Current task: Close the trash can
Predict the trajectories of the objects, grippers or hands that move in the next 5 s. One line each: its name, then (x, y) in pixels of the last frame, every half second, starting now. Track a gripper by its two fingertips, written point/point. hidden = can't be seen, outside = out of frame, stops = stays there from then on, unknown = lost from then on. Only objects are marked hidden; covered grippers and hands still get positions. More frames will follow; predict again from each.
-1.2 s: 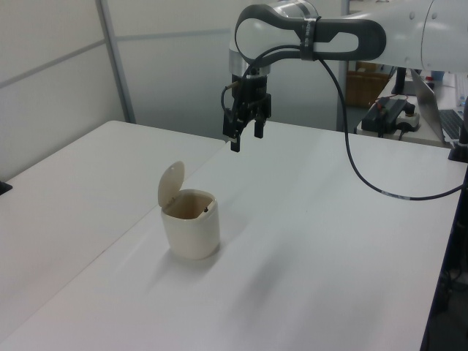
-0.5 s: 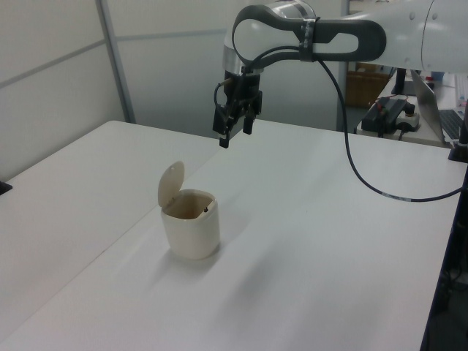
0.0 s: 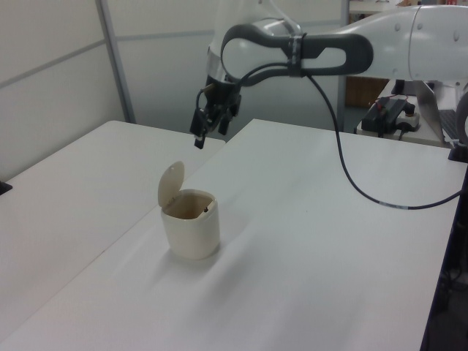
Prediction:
cream trash can lid: (171, 184) (171, 184) (171, 184) (171, 184) (174, 186) (180, 193) (184, 200) (185, 203) stops
gripper: (222, 134)/(200, 146) (200, 143)/(181, 155) (185, 150)/(170, 160) (174, 158)/(173, 159) (173, 162)/(173, 162) (187, 181)/(187, 181) (196, 192)/(196, 192) (200, 201)/(199, 201) (200, 202)/(200, 202) (200, 202)/(200, 202) (202, 187)/(194, 195)

